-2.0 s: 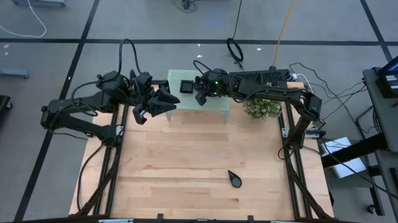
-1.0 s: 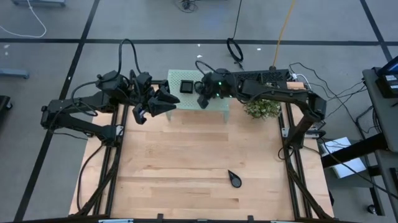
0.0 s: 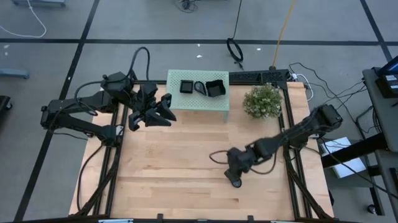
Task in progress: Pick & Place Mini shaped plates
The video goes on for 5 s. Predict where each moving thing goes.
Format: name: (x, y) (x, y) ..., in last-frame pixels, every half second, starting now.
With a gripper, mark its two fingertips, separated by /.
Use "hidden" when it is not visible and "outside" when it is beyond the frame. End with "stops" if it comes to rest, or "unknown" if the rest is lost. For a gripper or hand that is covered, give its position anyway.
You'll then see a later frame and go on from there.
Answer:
black teardrop mini plate: (234, 179) (235, 179) (235, 179) (236, 179) (229, 168) (222, 156) (215, 145) (212, 147) stops
robot's left gripper: (176, 119)/(170, 124) (176, 122)/(171, 126) (176, 122)/(171, 126) (176, 122)/(171, 126) (177, 122)/(171, 127) (177, 122)/(172, 127) (178, 118)/(173, 123) (180, 115)/(175, 120) (180, 111)/(176, 116) (181, 114)/(177, 119) (180, 118)/(176, 123)
robot's right gripper: (231, 176)/(235, 172) (237, 183)/(241, 181) (236, 190)/(240, 188) (243, 181)/(248, 180) (240, 181)/(243, 179) (238, 176)/(238, 176) (217, 143)/(217, 143) (213, 144)/(213, 144) (212, 146)/(212, 142) (212, 147)/(214, 145) (218, 149)/(222, 149)

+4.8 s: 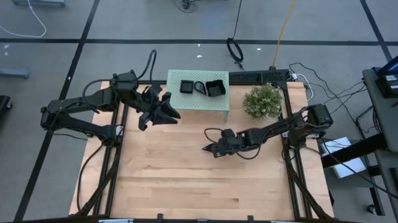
black teardrop mini plate: (211, 148) (211, 148) (213, 149) (217, 152) (217, 151) (217, 151) (217, 151) (217, 150) (217, 149) (217, 142) (214, 118)
robot's left gripper: (181, 117)/(177, 121) (180, 118)/(176, 123) (180, 118)/(176, 123) (180, 118)/(176, 123) (179, 124)/(175, 129) (194, 132)/(191, 137) (213, 146)/(209, 151) (218, 152)/(215, 157) (216, 152)/(214, 154) (217, 148)/(217, 149) (216, 122)/(216, 122)
robot's right gripper: (218, 151)/(222, 150) (218, 150)/(221, 149) (220, 150)/(221, 149) (219, 144)/(219, 144) (217, 136)/(217, 135) (221, 132)/(223, 129) (236, 133)/(237, 130) (238, 139)/(238, 136) stops

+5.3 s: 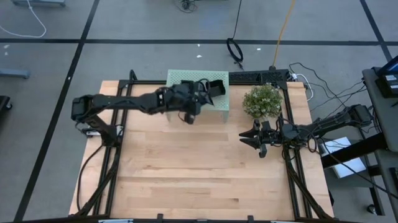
black teardrop mini plate: (207, 98) (203, 91) (200, 88) stops
robot's left gripper: (208, 103)/(208, 103) (199, 96)/(199, 96) (198, 90)/(198, 90) (202, 91)/(202, 91) (202, 90)/(202, 91) (202, 87)/(201, 90) (198, 86)/(197, 89) (179, 92)/(179, 96) (137, 107)/(137, 111) (131, 113)/(131, 116) (144, 119)/(143, 123)

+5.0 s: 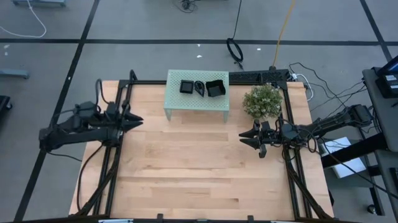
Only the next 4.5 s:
robot's right gripper: (240, 140)/(239, 136) (240, 140)/(239, 136) (240, 140)/(239, 136) (244, 137)/(243, 133) (252, 132)/(250, 128) (251, 136)/(249, 132) (250, 126)/(250, 122) (253, 120)/(253, 115) stops

